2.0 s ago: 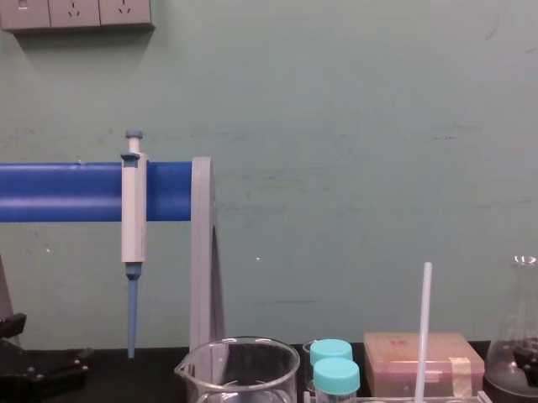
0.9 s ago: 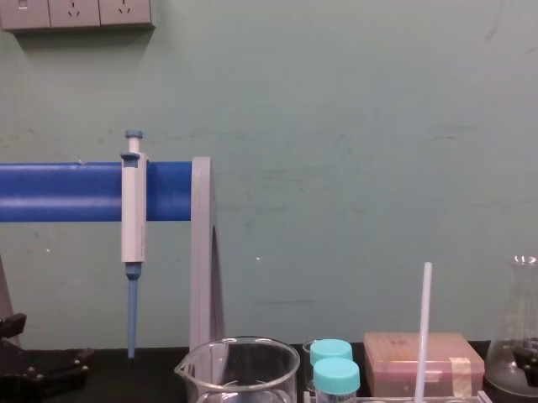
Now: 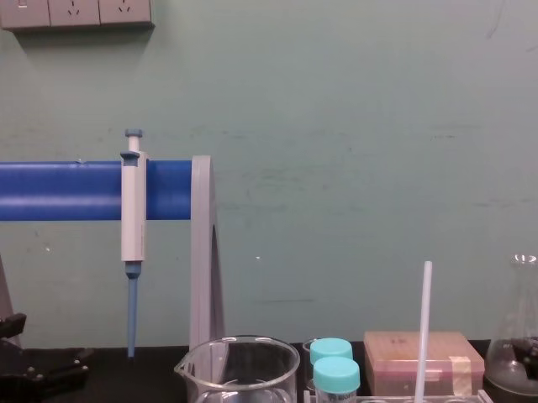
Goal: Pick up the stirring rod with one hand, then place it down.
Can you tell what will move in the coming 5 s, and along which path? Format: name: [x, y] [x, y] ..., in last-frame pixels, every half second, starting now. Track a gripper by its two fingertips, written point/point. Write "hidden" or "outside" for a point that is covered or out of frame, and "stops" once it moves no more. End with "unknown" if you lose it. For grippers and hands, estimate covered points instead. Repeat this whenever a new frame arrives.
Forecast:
white translucent stirring rod: [420, 379] [420, 379] [420, 379] [420, 379] [420, 379] [420, 379] [421, 379] [423, 378] [419, 370] [412, 358] [410, 338]
right black gripper: [514, 346]/[536, 320] [462, 311]/[520, 304] [412, 319]/[467, 320] [390, 316]/[448, 316] [382, 314]/[436, 315] [388, 314]/[431, 315] [400, 315]/[421, 315] [407, 315]/[415, 315] [401, 307]/[408, 307] [389, 295]/[396, 294] [383, 277]/[391, 273]

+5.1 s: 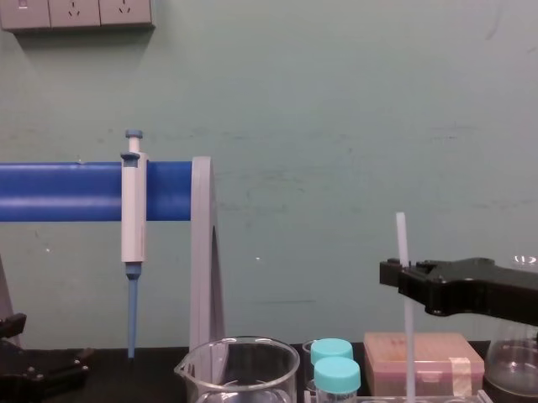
white translucent stirring rod: [409, 333] [439, 230] [447, 212] [456, 195] [464, 177] [463, 179] [461, 181] [460, 182] [460, 181] [454, 196] [447, 211]
right black gripper: [382, 273]/[390, 269] [416, 178]/[425, 175] [426, 160]/[434, 157] [435, 142]/[444, 139] [445, 124]/[454, 122] [442, 126]/[452, 123] [440, 127]/[450, 125] [438, 128]/[448, 126] [439, 127]/[449, 125] [432, 142]/[442, 140] [425, 156]/[434, 154]

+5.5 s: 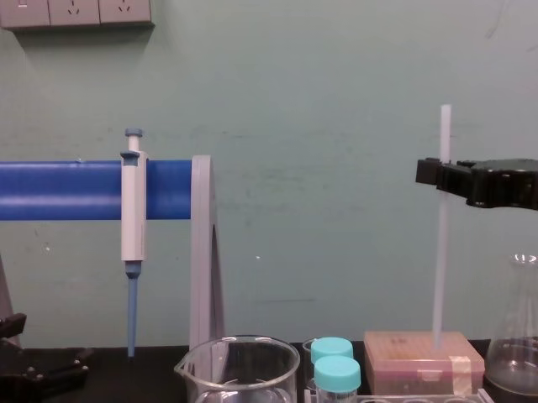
white translucent stirring rod: [441, 227] [434, 257] [428, 279] [423, 297] [423, 325] [424, 352] [419, 359] [409, 363] [403, 368] [403, 374] [403, 375]
right black gripper: [418, 171]/[427, 169] [408, 199]/[417, 196] [401, 220]/[410, 216] [397, 236]/[406, 233] [397, 264]/[405, 260] [397, 290]/[406, 286] [395, 297]/[406, 293] [392, 302]/[408, 297] [392, 301]/[420, 293] [397, 291]/[448, 278] [485, 310]/[521, 294]

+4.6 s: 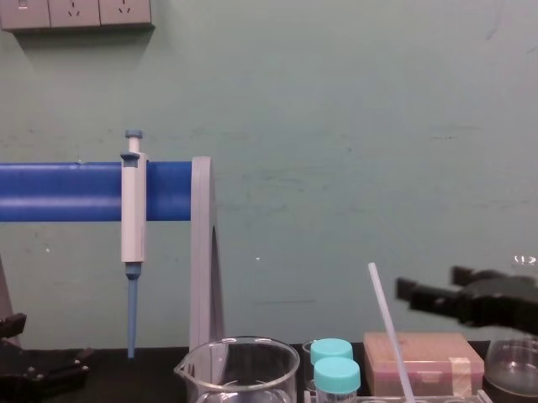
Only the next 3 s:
right black gripper: [398, 289]/[454, 275] [506, 315]/[536, 298] [509, 321]/[536, 304] stops

